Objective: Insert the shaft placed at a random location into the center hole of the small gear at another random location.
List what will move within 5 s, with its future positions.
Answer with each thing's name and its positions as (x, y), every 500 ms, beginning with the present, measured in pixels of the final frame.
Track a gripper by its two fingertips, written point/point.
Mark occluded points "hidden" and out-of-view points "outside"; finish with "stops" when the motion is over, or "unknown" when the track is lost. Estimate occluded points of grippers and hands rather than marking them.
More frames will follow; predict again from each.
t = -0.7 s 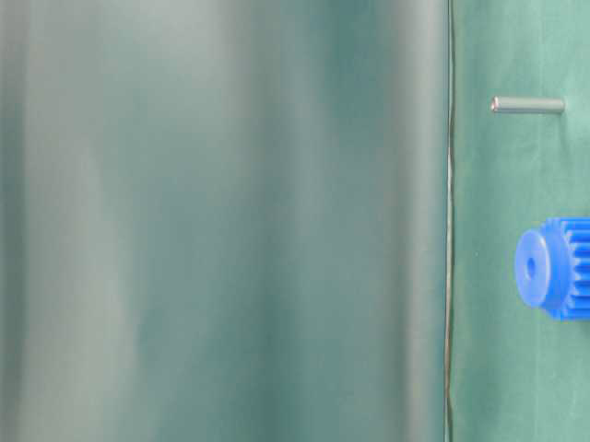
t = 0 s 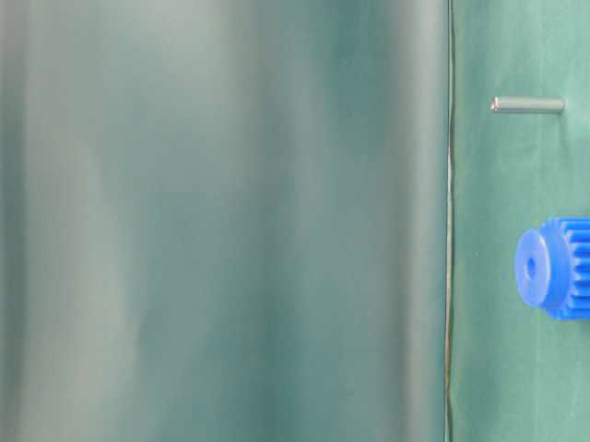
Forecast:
silver metal shaft: (527, 105) (527, 105) (527, 105) (527, 105) (527, 105) (489, 103) (459, 131) (452, 178) (445, 226) (449, 256) (472, 268)
black robot gripper: outside outside (496, 113)/(467, 107) (504, 119)/(478, 111) (505, 123)/(490, 118) (463, 122)/(455, 119) (431, 150)/(424, 147) (422, 198)/(416, 195) (413, 247)/(407, 243) (416, 277)/(410, 273) (438, 293)/(432, 288)

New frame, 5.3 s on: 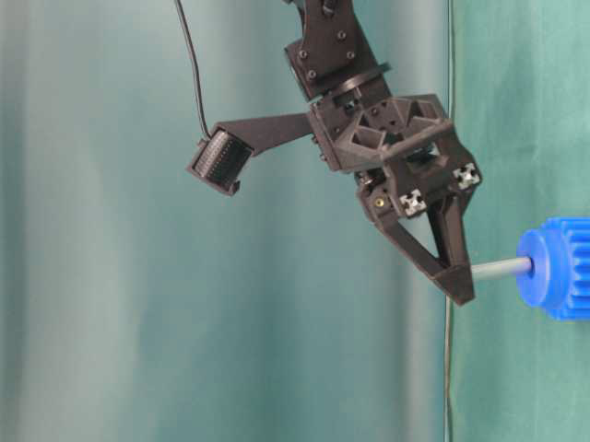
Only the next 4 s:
silver metal shaft: (497, 269) (478, 272) (464, 271) (516, 270) (547, 269) (552, 269) stops
black robot gripper: (465, 300)/(458, 295) (444, 297)/(437, 291) (431, 296)/(425, 291) (485, 295)/(478, 289) (515, 293)/(506, 287) (520, 293)/(512, 287) (519, 292)/(502, 283) (498, 298)/(474, 280) (412, 292)/(395, 275)

